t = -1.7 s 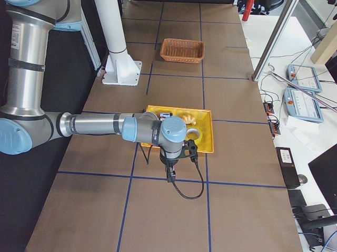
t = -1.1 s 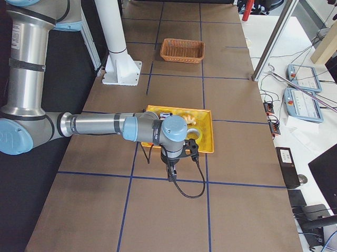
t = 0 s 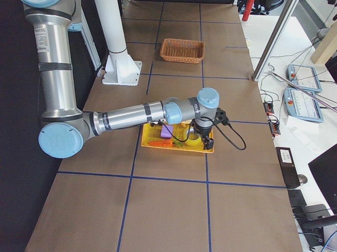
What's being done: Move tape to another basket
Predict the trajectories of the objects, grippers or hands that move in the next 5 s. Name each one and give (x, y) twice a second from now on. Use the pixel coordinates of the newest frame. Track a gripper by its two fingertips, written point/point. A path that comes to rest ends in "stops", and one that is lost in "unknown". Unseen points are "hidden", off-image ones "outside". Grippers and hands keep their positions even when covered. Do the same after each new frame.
yellow tape roll: (193, 136) (193, 136) (193, 136) (193, 136) (193, 136) (193, 136) (193, 136) (196, 132) (200, 123) (204, 107) (204, 94)
robot's left gripper: outside outside outside outside outside outside outside outside outside outside/(191, 3) (193, 9)/(191, 11)
robot's right gripper: (197, 134)/(206, 148) (200, 124)/(208, 136) (200, 127)/(208, 139) (198, 131)/(205, 143) (195, 134)/(202, 146) (194, 138)/(199, 147) (195, 141)/(197, 144) (197, 139)/(199, 141) (202, 128)/(203, 131) (205, 114)/(205, 117) (204, 101)/(204, 104)

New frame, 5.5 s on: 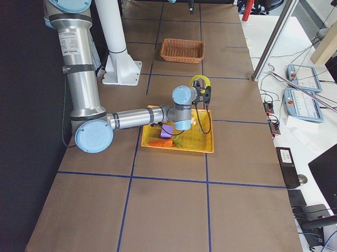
yellow tape roll: (200, 85) (191, 77) (182, 69) (175, 59) (170, 52) (164, 45) (159, 39) (157, 37) (156, 37) stops
robot's left gripper: (193, 18)/(191, 17) (185, 24)/(185, 20) (176, 28)/(176, 20) (167, 30)/(168, 18) (162, 30)/(163, 18) (159, 31)/(160, 18) (157, 32)/(158, 19) (157, 33)/(158, 19) (155, 34)/(157, 21) (154, 36)/(156, 23) (155, 37)/(156, 25)
robot's right gripper: (198, 90)/(198, 93) (190, 81)/(190, 84) (181, 73)/(182, 76) (172, 60)/(173, 63) (163, 49)/(163, 52) (160, 45)/(160, 47) (159, 43)/(160, 45) (157, 43)/(157, 45) stops

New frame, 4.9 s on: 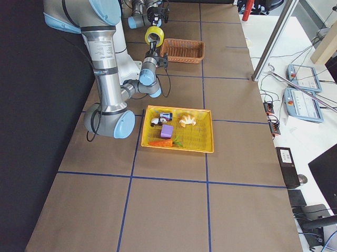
yellow tape roll: (154, 36) (154, 35) (154, 34) (154, 34) (158, 33) (163, 32) (167, 32) (174, 36) (181, 41) (184, 45) (185, 49)
robot's left gripper: (155, 37)/(156, 24) (155, 35)/(156, 30) (155, 34)/(156, 31) (155, 32)/(156, 29) (156, 30)/(156, 26) (161, 28)/(162, 25) (169, 32)/(169, 29) (177, 41)/(178, 39) (183, 46)/(183, 46) (185, 48)/(185, 49) (185, 52)/(185, 53)
robot's right gripper: (156, 42)/(156, 44) (155, 41)/(156, 43) (155, 39)/(156, 44) (155, 36)/(156, 48) (155, 36)/(156, 49) (157, 36)/(159, 50) (169, 42)/(168, 57) (181, 54)/(180, 69) (187, 71)/(186, 85) (188, 87)/(190, 100) (184, 106)/(189, 118)

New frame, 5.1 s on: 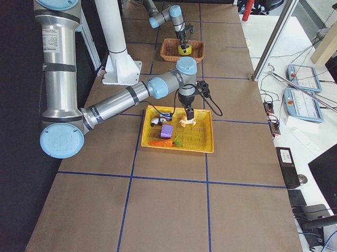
robot's left gripper: (185, 52)/(185, 54) (186, 45)/(183, 51) (192, 28)/(187, 34) (194, 6)/(190, 10) outside/(184, 0) outside/(179, 0) stops
robot's right gripper: (184, 108)/(189, 121) (180, 116)/(186, 129) (175, 135)/(182, 150) (166, 152)/(171, 169) (165, 158)/(169, 176) stops

